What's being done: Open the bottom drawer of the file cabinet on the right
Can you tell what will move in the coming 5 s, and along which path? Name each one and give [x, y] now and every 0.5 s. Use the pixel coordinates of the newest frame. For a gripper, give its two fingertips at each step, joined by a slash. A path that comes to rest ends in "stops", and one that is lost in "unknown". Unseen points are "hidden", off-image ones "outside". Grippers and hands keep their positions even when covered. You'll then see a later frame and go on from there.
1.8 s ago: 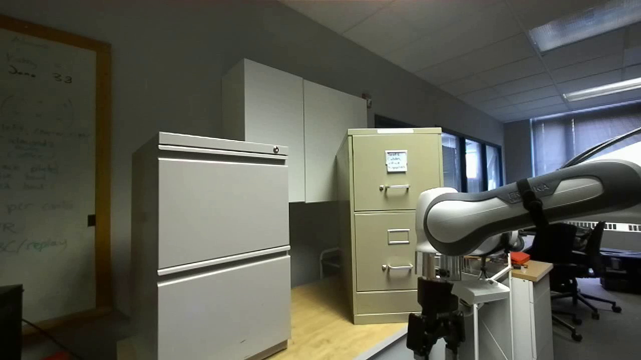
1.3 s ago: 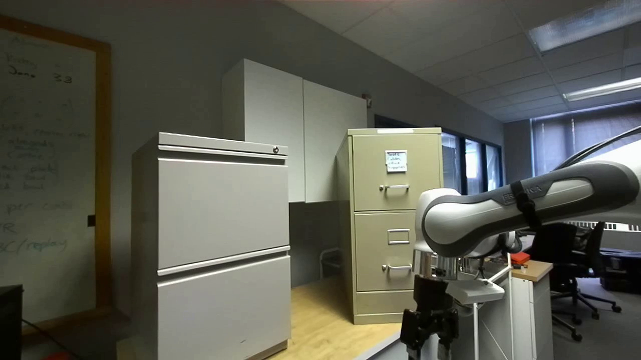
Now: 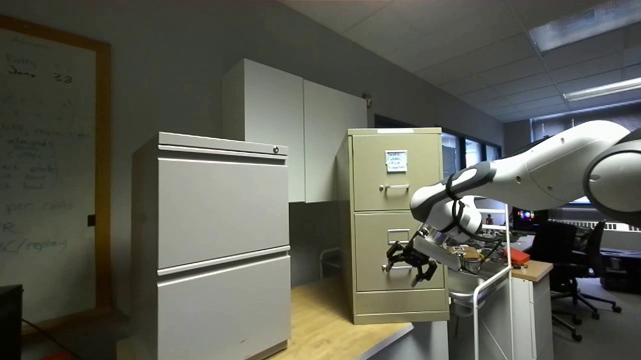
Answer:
gripper: [412, 285]/[388, 272] [416, 283]/[396, 266] [419, 282]/[402, 264] [418, 287]/[401, 270] stops

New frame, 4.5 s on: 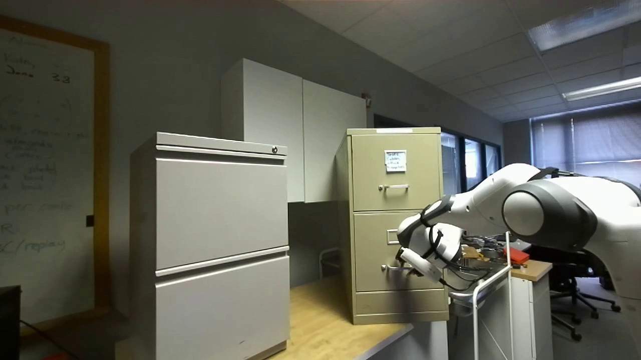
gripper: [406, 274]/[400, 269] [407, 275]/[400, 270] [406, 274]/[401, 268] [412, 292]/[407, 284] [446, 352]/[429, 333] [427, 323]/[399, 307] [411, 270]/[386, 260] [415, 268]/[391, 259] [421, 269]/[400, 256] [427, 280]/[407, 265] [426, 284]/[407, 271]

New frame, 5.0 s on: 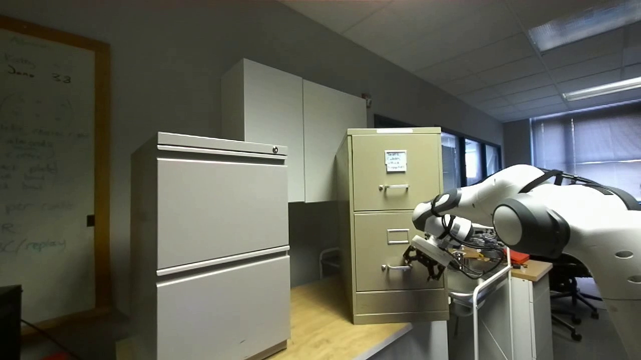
beige file cabinet drawer: [399, 251] [399, 251] [399, 251] [399, 251] [399, 251] [399, 251] [399, 251] [401, 253] [406, 258] [414, 266] [427, 278]
gripper: [426, 284]/[407, 271] [412, 273]/[404, 270] [412, 273]/[405, 271] [409, 273]/[405, 272] [408, 273]/[406, 272] [408, 273]/[405, 272] [408, 273]/[406, 271] [411, 274]/[408, 272] [416, 281]/[414, 279] [428, 295]/[425, 292] [447, 319]/[444, 315]

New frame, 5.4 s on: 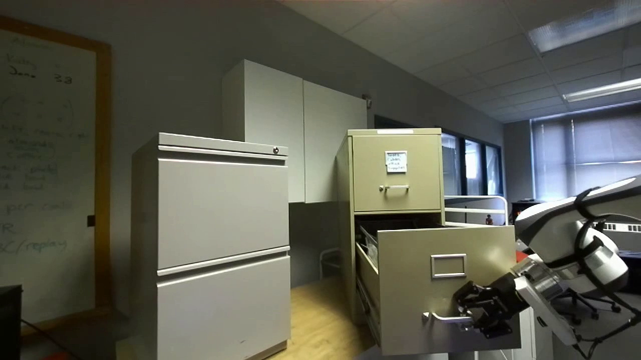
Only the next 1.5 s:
gripper: [460, 331]/[456, 325] [480, 339]/[454, 323] [497, 328]/[460, 321] [471, 292]/[437, 287]

